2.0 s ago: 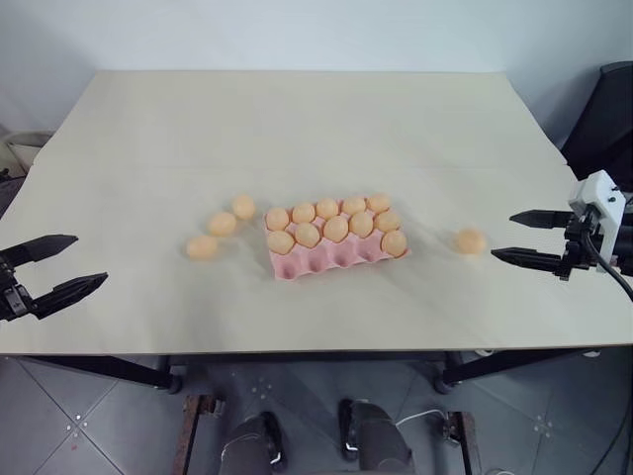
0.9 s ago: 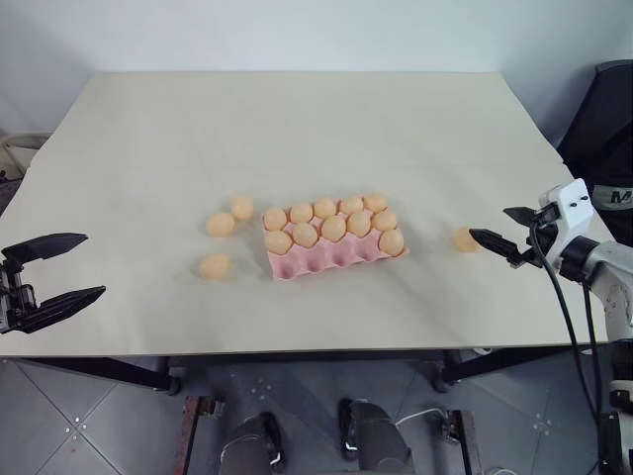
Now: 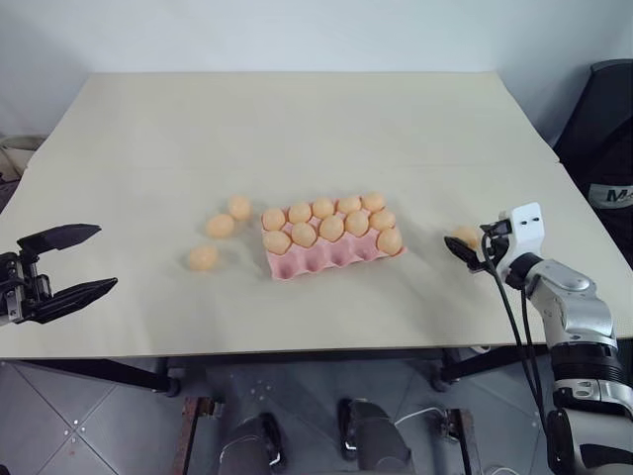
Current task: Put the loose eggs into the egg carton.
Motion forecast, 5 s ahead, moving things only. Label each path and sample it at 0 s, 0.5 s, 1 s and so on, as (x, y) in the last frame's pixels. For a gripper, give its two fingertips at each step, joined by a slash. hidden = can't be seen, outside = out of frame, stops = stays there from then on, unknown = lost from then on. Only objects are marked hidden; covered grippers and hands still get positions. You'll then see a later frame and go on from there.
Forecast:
tan egg: (465, 238) (464, 232) (383, 233) (359, 237) (367, 244) (369, 247) (368, 246) (369, 245) (372, 246) (378, 248) (381, 249)
tan egg: (203, 258) (208, 262) (210, 261) (208, 258) (213, 261) (220, 265) (226, 269) (225, 264) (228, 263) (223, 253) (234, 253)
tan egg: (221, 227) (221, 229) (222, 224) (222, 223) (224, 226) (226, 225) (224, 225) (226, 224) (230, 224) (236, 223) (241, 222)
tan egg: (239, 208) (241, 206) (243, 206) (243, 206) (243, 205) (244, 206) (244, 207) (247, 207) (250, 207) (256, 206) (261, 206)
left gripper: (101, 228)/(118, 279) (105, 229)/(121, 281) (106, 230)/(121, 282) (101, 230)/(118, 284) (102, 229)/(119, 283) (104, 232)/(127, 283) (106, 241)/(144, 281) (165, 268)/(212, 285) (182, 265)/(228, 267) (195, 252)/(237, 252) (219, 249)/(254, 251)
right gripper: (480, 227)/(444, 237) (477, 226)/(449, 233) (393, 225)/(368, 238) (369, 225)/(346, 244) (378, 220)/(353, 248) (415, 209)/(396, 245) (475, 223)/(470, 265) (479, 218)/(473, 258) (478, 220)/(472, 259) (478, 223)/(472, 263) (478, 225)/(472, 265)

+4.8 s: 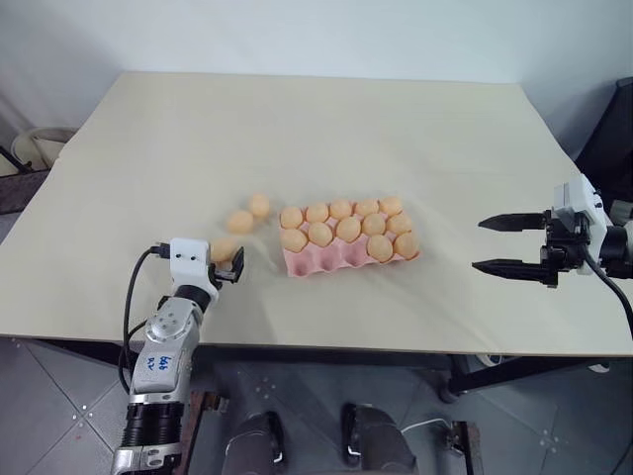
tan egg: (223, 249) (252, 258) (303, 262) (339, 248) (364, 247) (363, 252) (362, 252) (363, 254) (362, 253) (359, 251) (357, 250)
left gripper: (204, 247)/(243, 246) (243, 250)/(271, 257) (301, 248)/(323, 261) (335, 235)/(358, 250) (360, 226)/(385, 248) (356, 205)/(392, 236) (245, 202)/(293, 226) (196, 224)/(241, 241) (187, 229)/(227, 244) (217, 213)/(251, 231) (231, 206)/(259, 221)
right gripper: (478, 225)/(472, 264) (479, 226)/(472, 265) (482, 229)/(474, 268) (493, 235)/(483, 275) (500, 240)/(488, 281) (500, 238)/(487, 278) (497, 235)/(485, 275) (484, 227)/(475, 267) (474, 223)/(467, 262) (472, 227)/(465, 265) (472, 230)/(464, 268)

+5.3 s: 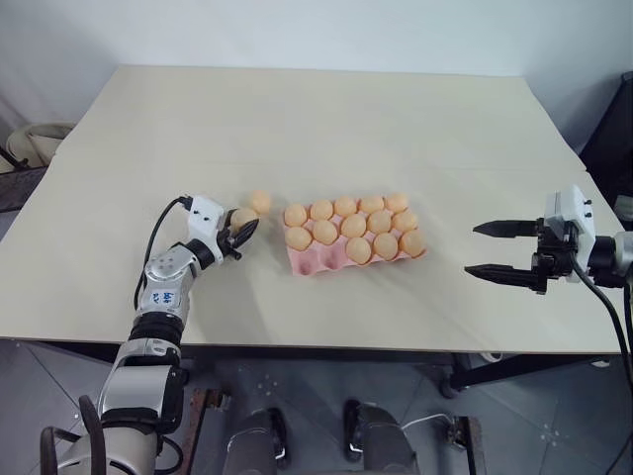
tan egg: (244, 221) (264, 224) (324, 228) (332, 245) (331, 254) stops
left gripper: (238, 209)/(259, 219) (262, 210)/(283, 227) (325, 213)/(341, 236) (333, 226)/(347, 251) (311, 184)/(334, 223) (207, 172)/(250, 195) (164, 210)/(213, 221) (181, 211)/(225, 222) (224, 193)/(259, 209) (244, 192)/(276, 209) (250, 196)/(282, 209)
right gripper: (473, 230)/(464, 268) (479, 231)/(468, 270) (485, 237)/(473, 276) (494, 243)/(480, 282) (495, 234)/(479, 273) (489, 229)/(476, 269) (494, 220)/(482, 260) (501, 209)/(490, 250) (508, 209)/(494, 251) (518, 215)/(503, 257) (525, 222)/(508, 262)

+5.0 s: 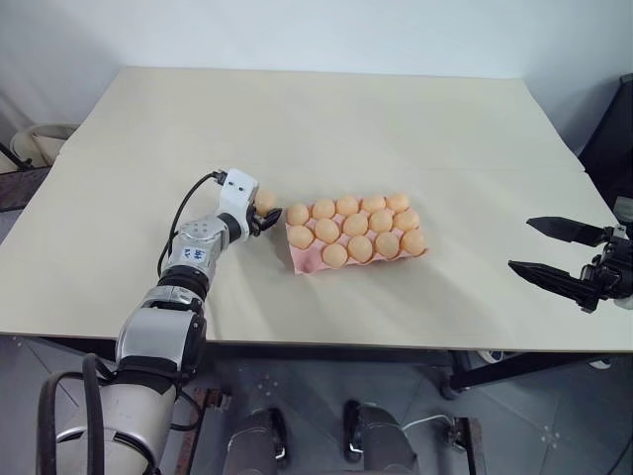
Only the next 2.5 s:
tan egg: (264, 202) (285, 216) (305, 232) (304, 246) (303, 257) (302, 258)
left gripper: (250, 196)/(282, 209) (278, 208)/(299, 225) (303, 222)/(317, 247) (302, 226)/(313, 257) (281, 207)/(296, 245) (209, 187)/(228, 225)
right gripper: (525, 222)/(508, 262) (523, 223)/(505, 263) (519, 226)/(501, 266) (516, 232)/(497, 272) (517, 224)/(498, 264) (516, 217)/(498, 256)

